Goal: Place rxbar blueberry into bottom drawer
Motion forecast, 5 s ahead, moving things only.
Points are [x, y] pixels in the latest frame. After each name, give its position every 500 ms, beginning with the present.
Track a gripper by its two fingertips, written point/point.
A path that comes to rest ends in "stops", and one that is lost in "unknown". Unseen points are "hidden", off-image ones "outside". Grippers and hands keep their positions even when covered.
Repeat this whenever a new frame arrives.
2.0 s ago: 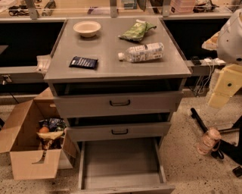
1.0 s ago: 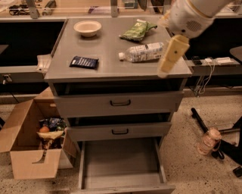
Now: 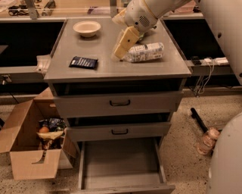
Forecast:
dark blue rxbar blueberry bar: [84, 63] [84, 63] [84, 63] [84, 63] [84, 63] [84, 63] [84, 63] [83, 63] [83, 63] [82, 60] [83, 56]
robot gripper with yellow fingers: [115, 61]/[115, 52] [109, 61]/[109, 53] [105, 63]/[104, 54] [102, 64]/[101, 56] [96, 65]/[96, 56] [92, 68]/[92, 58] [87, 70]/[88, 59] [85, 70]/[86, 59] [84, 69]/[86, 58] [84, 64]/[86, 56] [85, 60]/[87, 52]

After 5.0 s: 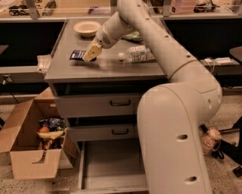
dark blue rxbar blueberry bar: [83, 56] [82, 48] [82, 48] [82, 51] [84, 60] [86, 86] [98, 112] [101, 118] [107, 133] [113, 147] [116, 154]
robot gripper with yellow fingers: [85, 60]/[87, 52] [85, 54]/[87, 41] [84, 54]/[86, 40] [84, 58]/[85, 43] [85, 67]/[86, 50] [88, 92]/[88, 76] [98, 119]/[99, 103] [102, 124]/[103, 109] [108, 139]/[110, 125] [113, 153]/[116, 140] [117, 159]/[120, 148]

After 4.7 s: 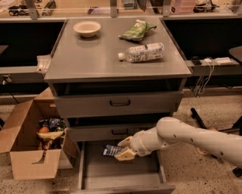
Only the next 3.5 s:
dark blue rxbar blueberry bar: [115, 152] [117, 155] [124, 161] [131, 168] [135, 174] [137, 175] stops
robot gripper with yellow fingers: [116, 157]/[119, 145] [117, 160]/[120, 149] [124, 166]/[127, 156] [131, 172]/[135, 163] [136, 177]/[139, 169] [137, 178]/[141, 171] [137, 177]/[140, 171] [136, 175]/[139, 169]

